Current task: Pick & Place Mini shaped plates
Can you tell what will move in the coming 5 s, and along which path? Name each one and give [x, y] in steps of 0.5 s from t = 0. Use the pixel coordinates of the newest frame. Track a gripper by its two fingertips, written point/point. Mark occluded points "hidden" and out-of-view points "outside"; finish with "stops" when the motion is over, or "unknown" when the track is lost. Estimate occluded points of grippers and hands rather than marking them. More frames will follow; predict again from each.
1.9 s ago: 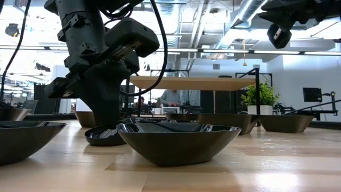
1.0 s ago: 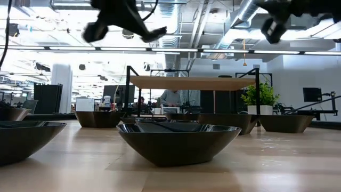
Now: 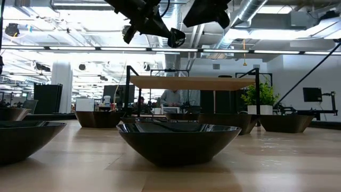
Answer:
small black rounded plate: [176, 38] [178, 36] [180, 33] [180, 32] [180, 33] [180, 34] [180, 34] [179, 34] [180, 35] [182, 34] [183, 34]
robot's left gripper: [170, 36]/[170, 36] [172, 34]/[172, 34] [173, 31]/[173, 30] [173, 30]/[173, 30] [173, 31]/[173, 31] [173, 31]/[173, 31] [173, 31]/[173, 31] [172, 33]/[172, 32] [172, 33]/[172, 33] [173, 31]/[173, 31] [164, 21]/[168, 15]
robot's right gripper: [184, 22]/[186, 24] [182, 21]/[186, 26] [181, 21]/[185, 26] [179, 23]/[183, 28] [177, 26]/[181, 29] [179, 28]/[182, 30] [179, 28]/[181, 30] [180, 29]/[183, 31] [181, 29]/[182, 30] [181, 30]/[182, 30] [183, 32]/[183, 32]

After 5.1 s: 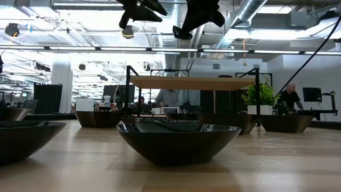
small black rounded plate: [183, 34] [195, 34] [216, 47] [225, 64] [225, 68] [224, 71] [224, 74] [223, 76] stops
robot's left gripper: [162, 20]/[166, 14] [143, 38]/[146, 32] [135, 35]/[138, 30] [130, 31]/[133, 28] stops
robot's right gripper: [183, 32]/[183, 32] [197, 32]/[197, 32] [219, 47]/[219, 47] [228, 64]/[228, 64] [228, 72]/[228, 72] [229, 73]/[229, 73] [229, 73]/[229, 73] [227, 78]/[227, 78] [227, 78]/[227, 78] [222, 76]/[227, 78] [233, 66]/[236, 67]

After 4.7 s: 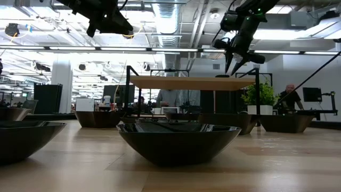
robot's left gripper: [129, 33]/[133, 30] [129, 33]/[133, 29] [133, 24]/[135, 19] [126, 8]/outside [114, 18]/[114, 9] stops
robot's right gripper: [224, 73]/[229, 75] [237, 57]/[240, 58] [255, 26]/[258, 29] [280, 14]/[282, 18] [316, 36]/[319, 39] [321, 43]/[324, 46] [295, 57]/[299, 59] outside outside outside outside

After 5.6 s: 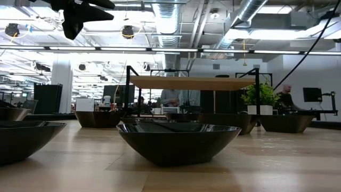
small black curved plate: hidden hidden hidden hidden hidden [197, 33] [189, 66] [191, 73] stops
robot's right gripper: outside outside outside outside [228, 11]/[228, 11] [201, 35]/[201, 35] [197, 69]/[197, 69] [199, 73]/[199, 73] stops

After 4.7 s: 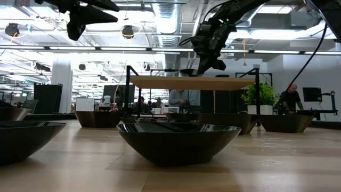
robot's left gripper: [118, 19]/[119, 10] [118, 19]/[119, 10] [118, 18]/[119, 9] [118, 18]/[119, 9] [118, 18]/[119, 9] [118, 14]/[119, 4] outside outside [96, 15]/outside [114, 18]/[118, 3] outside
robot's right gripper: [199, 74]/[199, 74] [199, 74]/[199, 75] [198, 74]/[200, 75] [202, 56]/[205, 60] [227, 6]/[226, 13] [249, 5]/[245, 16] [249, 8]/[245, 19] outside/[259, 8] outside/[262, 10] [266, 1]/[262, 11] [266, 6]/[262, 15]

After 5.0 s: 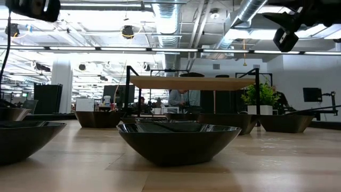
robot's left gripper: outside [65, 49]/[62, 33] [56, 83]/[48, 75] [64, 80]/[56, 72] [71, 83]/[64, 75] [34, 112]/[22, 105] [42, 114]/[34, 105] [34, 114]/[24, 105] [33, 121]/[24, 113] [45, 122]/[39, 115] [64, 112]/[62, 104]
robot's right gripper: [266, 6]/[262, 15] [267, 13]/[263, 22] stops

